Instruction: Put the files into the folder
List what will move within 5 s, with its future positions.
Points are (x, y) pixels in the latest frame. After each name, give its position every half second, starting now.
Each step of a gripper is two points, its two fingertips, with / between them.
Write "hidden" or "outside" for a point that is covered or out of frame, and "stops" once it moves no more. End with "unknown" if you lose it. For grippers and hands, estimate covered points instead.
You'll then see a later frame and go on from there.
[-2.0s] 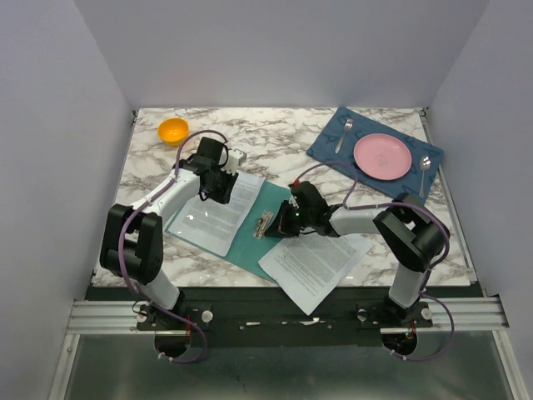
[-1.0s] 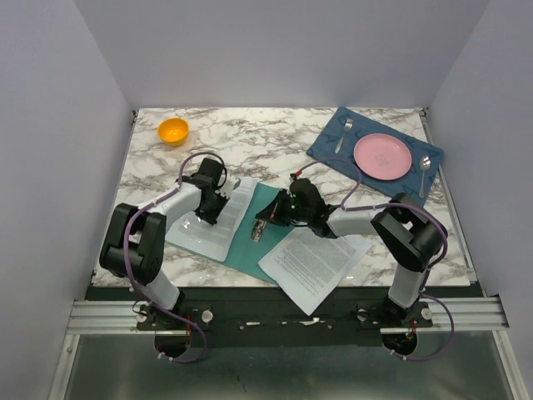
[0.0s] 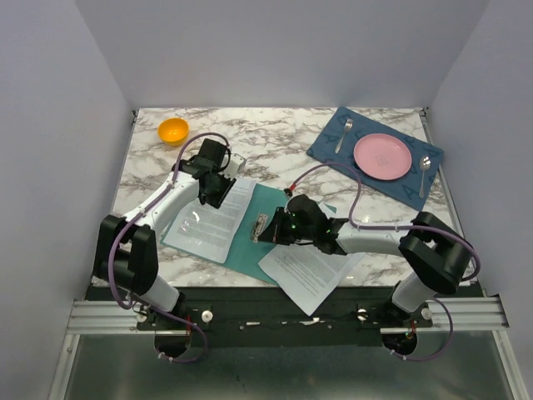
printed paper sheet: (315, 257) (315, 257) (315, 257) (315, 257) (315, 257) (315, 257) (312, 255) (300, 248) (293, 247) (286, 248) (285, 248)
robot's left gripper: (213, 201)/(220, 205) (208, 207)/(214, 211) (201, 222)/(206, 227) (198, 228)/(203, 232) (202, 208)/(208, 213) (203, 212)/(209, 217) (203, 212)/(209, 217) (203, 214)/(208, 218) (202, 217)/(208, 222) stops
robot's right gripper: (260, 237)/(260, 237) (247, 232)/(247, 232) (252, 216)/(252, 216) (258, 203)/(260, 204) (312, 213)/(323, 219) (344, 261)/(355, 268) (341, 259)/(350, 265) (333, 244)/(340, 247) (325, 236)/(330, 238) (316, 237)/(318, 238) (320, 243)/(320, 243)

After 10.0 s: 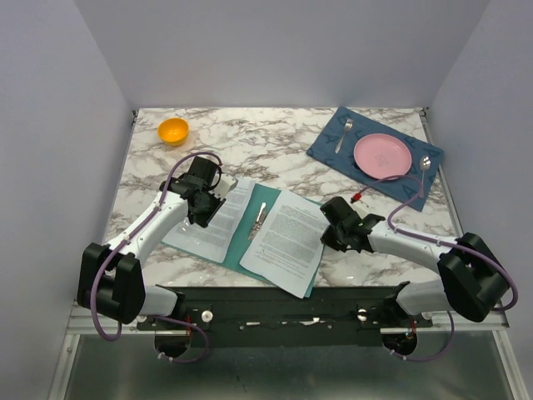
printed paper sheet: (289, 243) (286, 240) (286, 240) (286, 240) (286, 240) (286, 239) (287, 234) stops
robot's left gripper: (201, 219)/(207, 223) (201, 219)/(207, 223) (201, 219)/(207, 223) (203, 215)/(209, 220) (231, 213)/(236, 218) (239, 215)/(242, 219) (246, 219)/(249, 223) (245, 213)/(249, 218) (208, 190)/(214, 194) (194, 211)/(199, 214) (195, 212)/(199, 214)
robot's right gripper: (324, 241)/(324, 241) (319, 233)/(319, 233) (317, 231)/(323, 236) (314, 226)/(328, 234) (324, 228)/(340, 238) (319, 213)/(334, 224) (316, 203)/(329, 213) (319, 201)/(332, 211) (307, 182)/(319, 190) (269, 181)/(278, 187) (256, 190)/(264, 196)

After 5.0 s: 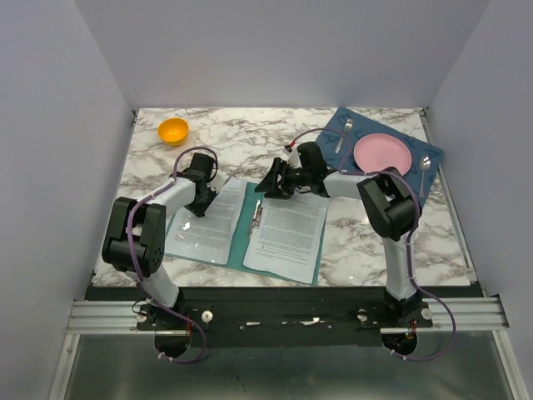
robot's left gripper: (195, 212)/(199, 214) (195, 212)/(199, 214) (195, 212)/(199, 214) (195, 212)/(199, 214) (195, 212)/(198, 214) (194, 212)/(198, 214) (193, 212)/(197, 215) (183, 177)/(207, 191) (220, 171)/(236, 180) (246, 184)/(265, 197) (252, 193)/(272, 204)
robot's right gripper: (256, 190)/(264, 196) (251, 193)/(259, 199) (249, 193)/(256, 198) (249, 196)/(255, 201) (249, 200)/(255, 205) (248, 200)/(253, 204) (242, 212)/(247, 215) (248, 202)/(248, 202) (267, 193)/(267, 193) (269, 207)/(269, 207) (268, 210)/(268, 210)

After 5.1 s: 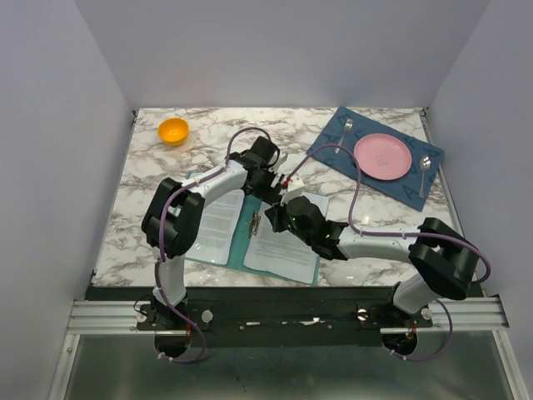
robot's left gripper: (252, 192)/(273, 203) (254, 193)/(275, 204) (254, 195)/(274, 205) (254, 195)/(274, 205) (254, 195)/(272, 205) (254, 196)/(271, 206) (254, 197)/(270, 207) (253, 198)/(269, 208) (253, 198)/(268, 208) (253, 196)/(268, 206) (259, 180)/(278, 195)
robot's right gripper: (266, 211)/(266, 211) (259, 217)/(259, 217) (254, 212)/(254, 212) (247, 214)/(247, 214) (241, 220)/(241, 220) (241, 225)/(241, 225) (243, 227)/(243, 227) (249, 223)/(249, 223) (248, 222)/(248, 222) (248, 219)/(248, 219) (244, 215)/(253, 212)

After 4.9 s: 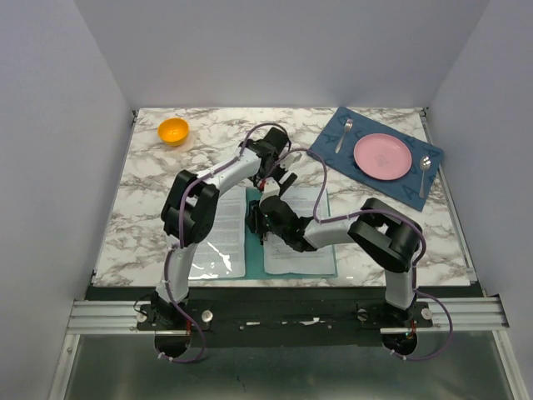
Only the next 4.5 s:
printed paper sheet: (297, 231) (297, 231) (297, 231) (299, 226) (301, 222) stops
teal folder with metal clip: (255, 233) (255, 233) (255, 233) (258, 227) (259, 222) stops
robot's left gripper: (259, 187)/(277, 201) (231, 168)/(254, 183) (216, 207)/(238, 221) (220, 210)/(240, 223) (224, 193)/(244, 207) (245, 168)/(268, 178) (249, 186)/(272, 192) (252, 192)/(274, 199) stops
robot's right gripper: (246, 218)/(255, 215) (228, 213)/(236, 209) (258, 218)/(265, 216) (268, 218)/(274, 217) (272, 217)/(277, 216) (280, 205)/(280, 205) (277, 206)/(277, 206) (267, 204)/(267, 204) (257, 212)/(257, 212) (256, 215)/(256, 215)

